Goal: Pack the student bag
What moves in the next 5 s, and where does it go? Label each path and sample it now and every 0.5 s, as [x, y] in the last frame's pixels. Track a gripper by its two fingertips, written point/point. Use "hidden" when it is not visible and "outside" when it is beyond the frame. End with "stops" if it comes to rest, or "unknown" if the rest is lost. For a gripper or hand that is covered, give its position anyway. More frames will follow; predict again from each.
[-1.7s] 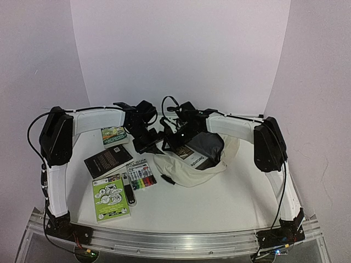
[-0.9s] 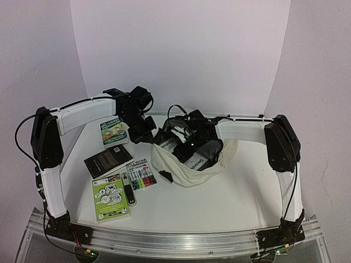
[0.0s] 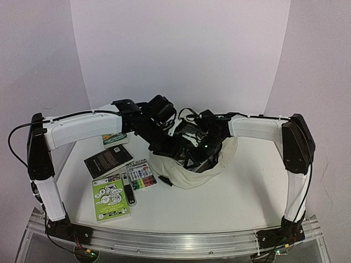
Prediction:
cream backpack: [194, 152] [194, 153] [194, 153] [194, 150] [199, 156] stops
white furniture book: [186, 156] [186, 157] [186, 157] [187, 155] [190, 162] stops
robot's left gripper: [173, 155]/[187, 158] [181, 156]/[186, 169] [189, 169]/[188, 180] [196, 167]/[196, 167] [199, 177]/[199, 180] [167, 132]/[188, 142] [100, 142]/[119, 130] [96, 156]/[109, 140] [96, 150]/[104, 136] [103, 145]/[106, 134] [109, 140]/[110, 133]
robot's right gripper: [186, 167]/[194, 161] [190, 165]/[197, 161] [189, 164]/[196, 160] [190, 164]/[197, 160] [203, 173]/[212, 167] [197, 150]/[209, 141] [196, 119]/[211, 116] [198, 134]/[211, 132] [201, 133]/[213, 129] [204, 135]/[216, 130] [204, 131]/[217, 125]

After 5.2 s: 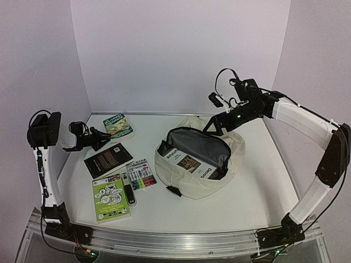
dark green Treehouse book: [118, 128] [127, 122] [153, 109] [178, 96] [194, 86] [199, 78] [197, 87] [195, 98] [191, 117] [175, 134] [173, 146]
robot's left gripper: [109, 138]/[110, 135] [112, 128]/[112, 126] [140, 113]/[141, 110] [168, 107]/[169, 104] [176, 89]/[176, 85] [179, 84]/[179, 81] [178, 102]/[182, 85] [187, 101]/[188, 96] [185, 123]/[187, 119] [168, 135]/[169, 131] [162, 151]/[163, 147]
robot's right gripper: [204, 132]/[217, 126] [204, 132]/[216, 127] [200, 123]/[214, 117] [196, 89]/[206, 95] [204, 91]/[211, 102] [207, 77]/[205, 84] [206, 88]/[206, 91] [203, 99]/[202, 103] [204, 106]/[211, 111] [200, 143]/[209, 135] [201, 157]/[204, 154]

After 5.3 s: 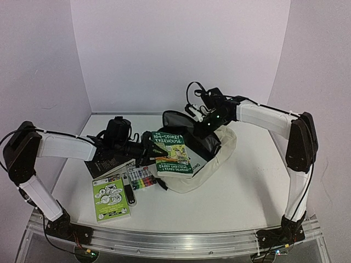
cream backpack: [193, 152] [193, 152] [196, 151] [196, 152] [196, 152] [196, 152] [201, 150] [206, 148] [210, 147] stops
white furniture book: [184, 161] [183, 161] [183, 156] [180, 154] [180, 154] [180, 154] [186, 153] [192, 151] [198, 150] [201, 150] [203, 151]
dark green Treehouse book: [172, 155] [185, 148] [188, 138] [189, 143] [189, 143] [189, 144] [197, 141] [204, 139] [210, 137] hidden hidden
robot's left gripper: [165, 157]/[167, 154] [181, 147]/[183, 143] [188, 138]/[190, 134] [173, 150]/[183, 138] [186, 143]/[191, 137] [169, 149]/[181, 140] [181, 146]/[188, 140] [191, 146]/[201, 138] [153, 141]/[171, 129] [98, 189]/[119, 176] [86, 210]/[105, 195]
robot's right gripper: [195, 134]/[195, 134] [197, 132]/[197, 132] [198, 131]/[198, 131] [201, 132]/[201, 132] [201, 132]/[201, 132] [204, 131]/[204, 131] [203, 133]/[203, 133] [211, 130]/[211, 130] [226, 126]/[227, 126] [220, 124]/[235, 124] [218, 122]/[233, 122]

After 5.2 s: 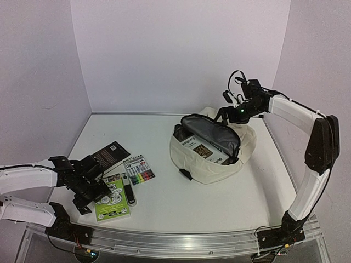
lime green paperback book: [111, 198] [128, 184] [140, 174] stops
pack of coloured markers: [139, 170] [154, 161] [164, 155] stops
black and grey stapler: [129, 190] [147, 177] [159, 168] [158, 167] [157, 165] stops
robot's left gripper: [91, 210]/[109, 196] [117, 193]/[132, 178] [125, 180]/[140, 164] [118, 181]/[133, 164] [117, 183]/[131, 166] [127, 185]/[140, 173] [125, 187]/[137, 176] stops
robot's right gripper: [214, 122]/[229, 121] [194, 139]/[206, 134] [171, 170]/[179, 161] [157, 187]/[165, 181] [152, 172]/[162, 167] [150, 174]/[158, 172] [151, 174]/[158, 175] [151, 170]/[164, 169] [156, 169]/[168, 165] [151, 186]/[163, 184] [147, 177]/[151, 178]

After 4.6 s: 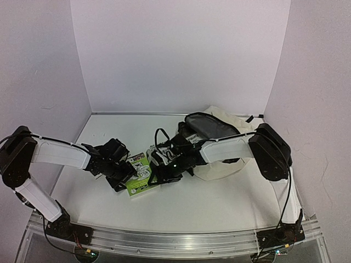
lime green paperback book: [140, 175] [139, 175] [137, 175] [137, 162] [142, 140] [151, 134] [159, 128] [164, 124] [167, 123] [169, 123] [166, 110]
robot's left gripper: [126, 186]/[137, 175] [125, 187]/[136, 176] [118, 181]/[130, 167] [106, 168]/[120, 150] [125, 146]/[136, 128] [137, 135]/[142, 119] [143, 128]/[144, 123] [151, 137]/[154, 122] [160, 133]/[160, 115] [161, 127]/[161, 123] [165, 114]/[167, 110]
robot's right gripper: [149, 184]/[161, 183] [143, 174]/[149, 176] [144, 177]/[145, 177] [140, 160]/[141, 160] [145, 130]/[145, 130] [150, 120]/[150, 120] [165, 118]/[165, 119] [171, 117]/[171, 118] [171, 111]/[172, 112] [176, 120]/[177, 121] [189, 118]/[200, 119]

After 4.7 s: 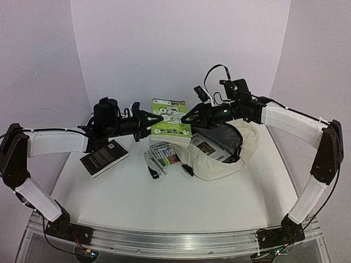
lime green paperback book: [171, 122] [161, 99] [167, 124] [180, 136] [190, 132] [197, 110] [199, 95] [197, 92] [193, 98] [183, 106] [168, 110]
robot's left gripper: [162, 123]/[163, 118] [154, 102]/[157, 100] [156, 127]/[159, 129] [172, 131]/[175, 135] [178, 127]/[182, 132] [141, 100]/[161, 91] [164, 101]/[174, 80] [178, 98]/[183, 80] [187, 102]/[189, 93] [177, 108]/[179, 103] [156, 116]/[158, 111]
robot's right gripper: [183, 120]/[190, 124] [201, 102]/[212, 107] [214, 94]/[220, 98] [213, 128]/[211, 110] [208, 128]/[208, 125] [214, 112]/[216, 109] [215, 96]/[218, 92] [208, 97]/[211, 94] [203, 104]/[205, 100] [208, 119]/[220, 97] [209, 138]/[217, 120]

